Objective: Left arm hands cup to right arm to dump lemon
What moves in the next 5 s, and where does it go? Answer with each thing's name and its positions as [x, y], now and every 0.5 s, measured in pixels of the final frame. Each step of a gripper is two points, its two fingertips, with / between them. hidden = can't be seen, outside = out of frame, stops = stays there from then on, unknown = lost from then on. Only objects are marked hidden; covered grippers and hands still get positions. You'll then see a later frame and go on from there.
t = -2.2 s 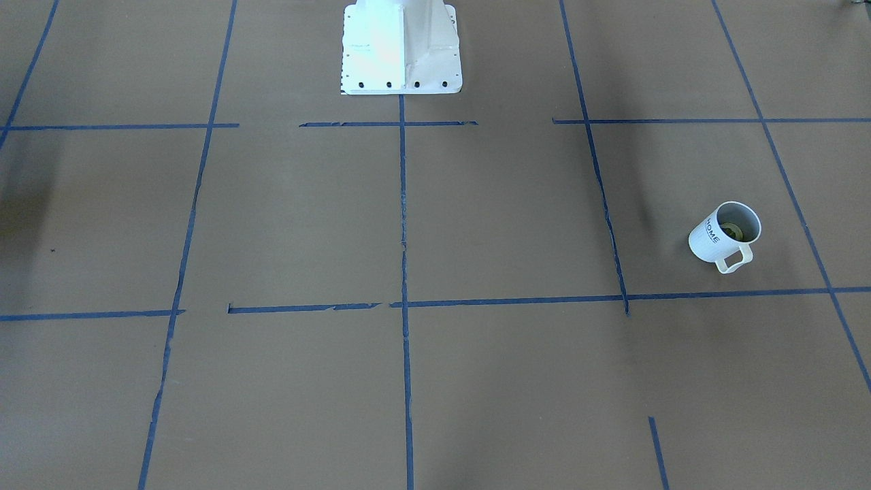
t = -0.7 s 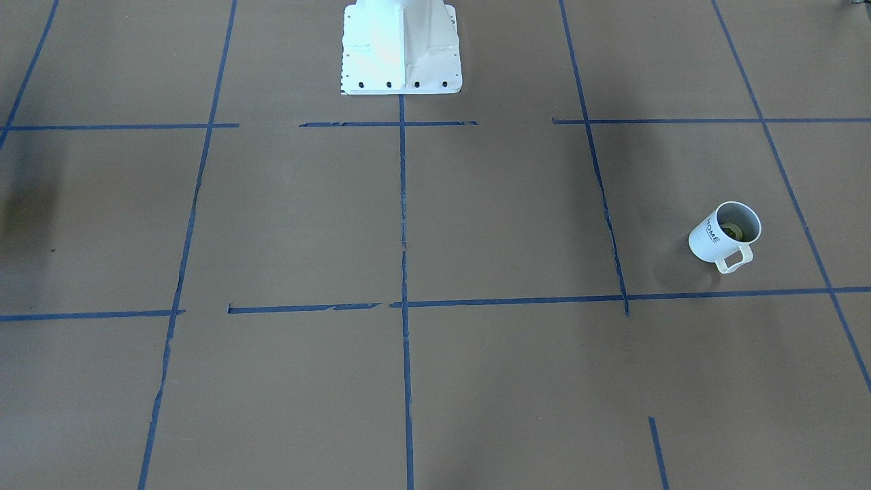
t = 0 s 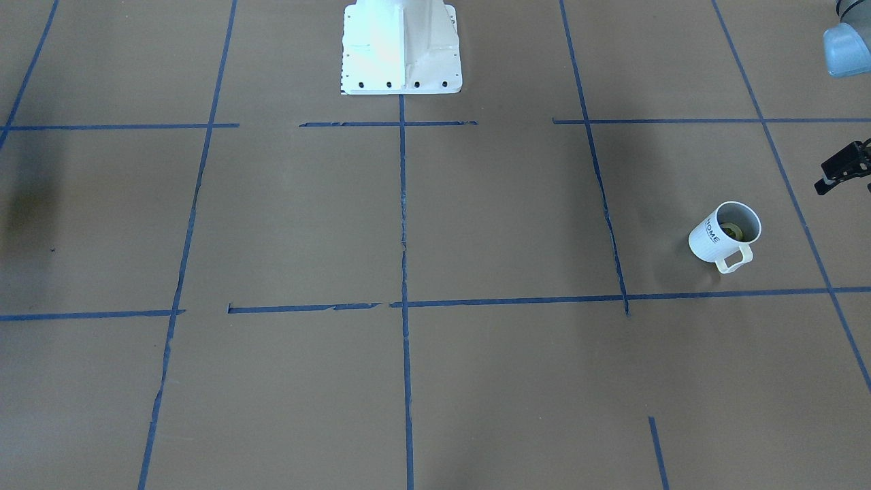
white mug: [724, 235] [724, 235] [724, 235] [725, 235] [725, 235] [725, 235] [724, 235] [724, 233] [715, 223] [706, 213] [671, 217]
lemon slice: [732, 233] [732, 233] [733, 233] [734, 233] [735, 233] [734, 232] [733, 232] [732, 231] [724, 219] [714, 208] [678, 213]
robot's left gripper: outside/[827, 191] [840, 215]/[793, 216] [809, 220]/[763, 221] [795, 221]/[750, 224] [774, 223]/[759, 224] [772, 223]/[756, 224] [767, 222]/[752, 223] [761, 222]/[756, 222] [746, 209]/[744, 209] [746, 198]/[744, 198] [724, 205]/[722, 205]
robot's right gripper: outside outside outside outside outside outside outside outside outside outside [67, 234]/[8, 275]

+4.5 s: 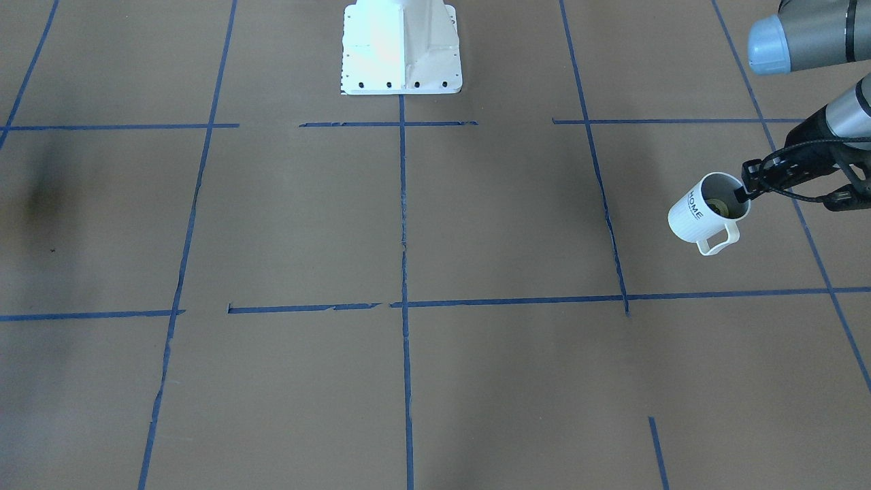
white mug: [708, 212] [672, 217] [637, 222] [586, 231] [527, 243] [489, 232] [453, 221] [418, 207] [399, 173] [387, 151] [382, 139]
lemon slice: [716, 208] [679, 213] [643, 218] [590, 227] [529, 239] [493, 229] [457, 217] [422, 205] [404, 171] [392, 148] [387, 136]
robot's left gripper: [746, 198]/[744, 198] [726, 205]/[724, 205] [676, 205]/[674, 206] [610, 207]/[608, 208] [556, 222]/[554, 223] [496, 225]/[494, 226] [458, 210]/[456, 211] [445, 187]/[442, 188] [425, 152]/[423, 153] [412, 132]/[409, 133] [407, 116]/[405, 117]
robot's right gripper: outside [61, 234]/[2, 274] [193, 236]/[139, 273] [299, 208]/[244, 243] [362, 155]/[308, 184] [396, 126]/[342, 149] [405, 119]/[350, 138] stops

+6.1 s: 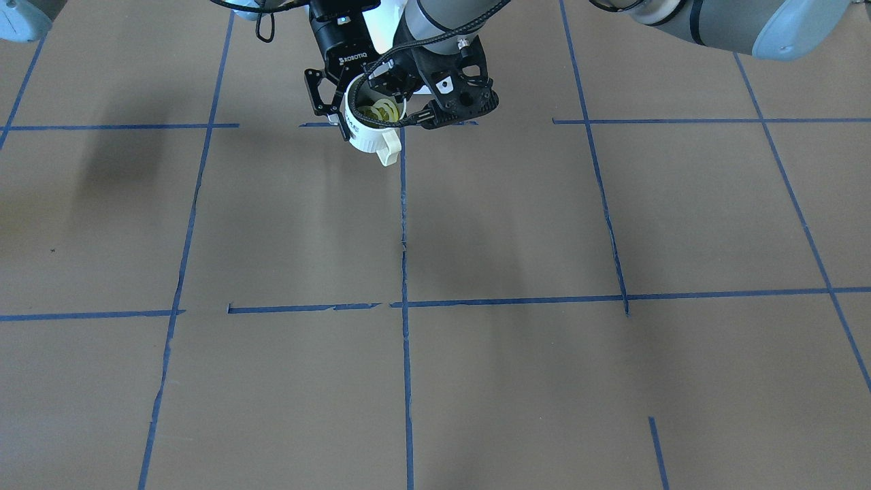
white mug: [374, 117] [374, 116] [374, 115] [340, 118] [290, 124] [231, 130] [158, 137] hidden hidden hidden hidden
lemon slice: [380, 113] [379, 114] [379, 114] [344, 119] [295, 126] [264, 131] hidden hidden hidden hidden hidden
robot's left gripper: [399, 95]/[396, 95] [400, 91]/[397, 92] [438, 84]/[393, 94] [519, 117]/[461, 130] [626, 153]/[571, 161] [713, 173]/[657, 174] [821, 165]/[764, 160] [865, 157]/[805, 153] stops
robot's right gripper: [403, 123]/[350, 140] [403, 124]/[354, 140] [404, 122]/[356, 138] [400, 122]/[350, 140] [351, 137]/[301, 154] [251, 140]/[201, 158] [187, 144]/[141, 164] [109, 172]/[71, 191] [1, 203]/outside outside outside

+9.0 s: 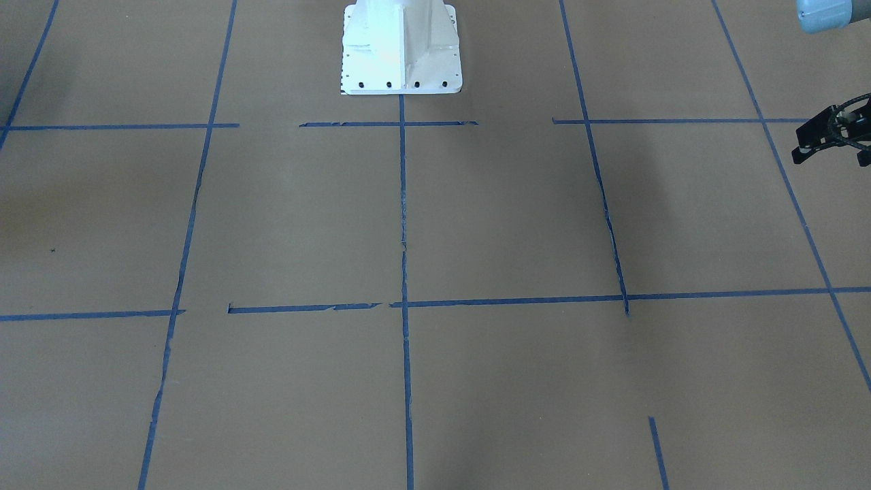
white mug: hidden hidden hidden hidden hidden [7, 245] [64, 253] [161, 253] [249, 243] [338, 234] [377, 227]
robot's left gripper: [867, 162]/[805, 159] [866, 162]/[804, 159] [866, 162]/[804, 159] [865, 162]/[803, 159] [865, 162]/[803, 159] [864, 163]/[802, 161] [855, 169]/[792, 168] [775, 181]/[711, 178] [705, 191]/[642, 187] [639, 197]/[577, 202] [561, 189]/[499, 200]
robot's right gripper: outside outside outside outside outside outside [99, 257]/[56, 276] [222, 271]/[166, 288] [320, 258]/[263, 272] [377, 245]/[321, 255] [420, 237]/[367, 245]

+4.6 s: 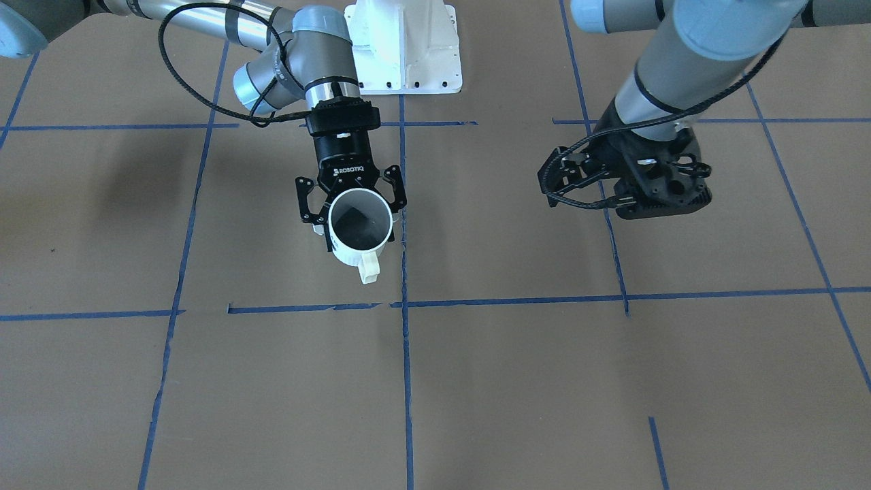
white mug: [359, 231] [382, 226] [405, 220] [426, 215] [425, 217] [424, 217] [423, 215] stops
robot's left gripper: [617, 197]/[554, 203] [546, 191]/[485, 203] [503, 208]/[443, 221] [486, 202]/[427, 214] [494, 199]/[437, 212] [484, 191]/[428, 202] [475, 188]/[422, 198] [460, 193]/[434, 198] [451, 195]/[442, 197] stops
robot's right gripper: [388, 244]/[332, 254] [426, 233]/[374, 241] [446, 227]/[395, 234] [450, 225]/[400, 232] [449, 228]/[398, 235] [449, 229]/[397, 236] [448, 229]/[397, 236] [445, 225]/[396, 232] [447, 222]/[398, 229] stops

